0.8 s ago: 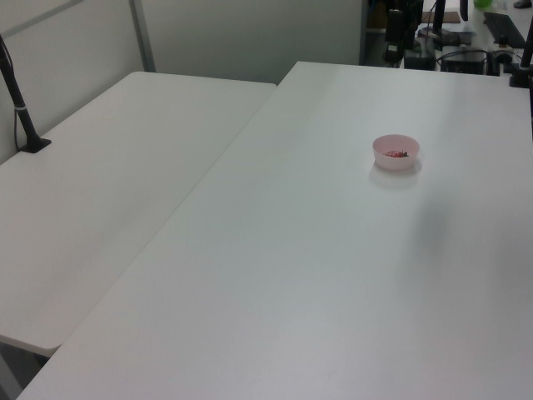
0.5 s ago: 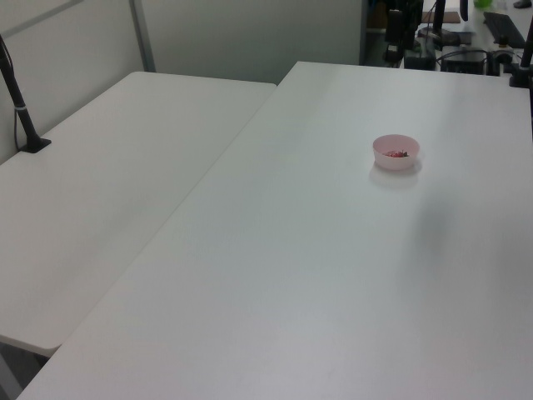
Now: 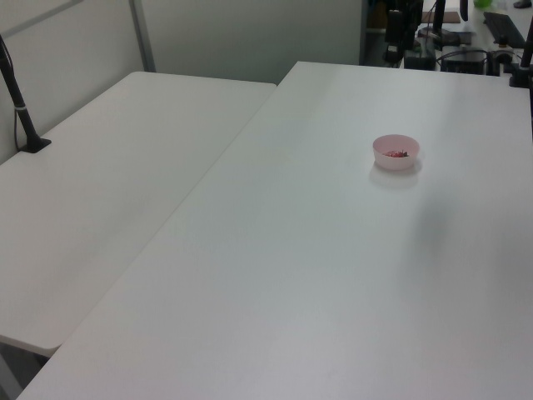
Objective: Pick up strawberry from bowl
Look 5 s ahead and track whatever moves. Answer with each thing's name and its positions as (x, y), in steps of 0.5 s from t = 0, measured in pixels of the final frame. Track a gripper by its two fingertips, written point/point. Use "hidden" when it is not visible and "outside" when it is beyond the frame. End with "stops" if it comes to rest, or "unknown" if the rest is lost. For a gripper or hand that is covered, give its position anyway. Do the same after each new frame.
red strawberry: (396, 157) (396, 157) (396, 157) (396, 157) (396, 157) (396, 157) (396, 157) (393, 157) (389, 156) (393, 134) (413, 108)
gripper: (407, 51)/(393, 63) (407, 51)/(393, 63) (410, 60)/(401, 75) (415, 87)/(412, 105) (426, 107)/(406, 117) (418, 127)/(395, 135) (409, 142)/(389, 149) (401, 154)/(382, 161) (394, 161)/(383, 166) (394, 143)/(384, 148) (419, 106)/(415, 114)

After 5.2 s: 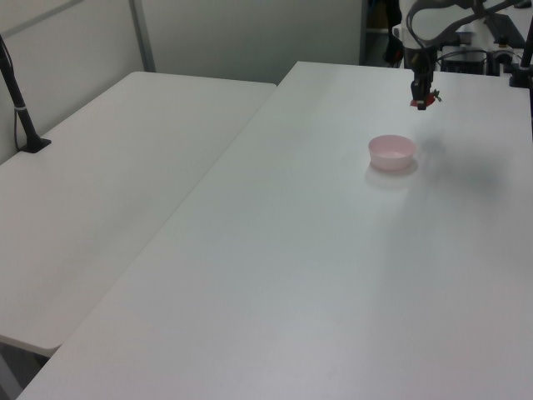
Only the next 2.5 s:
red strawberry: (425, 100) (432, 115) (435, 120) stops
gripper: (427, 103)/(423, 111) (434, 116)/(430, 124) (431, 97)/(421, 114) (417, 65)/(403, 79) (416, 48)/(398, 60) (404, 47)/(391, 59)

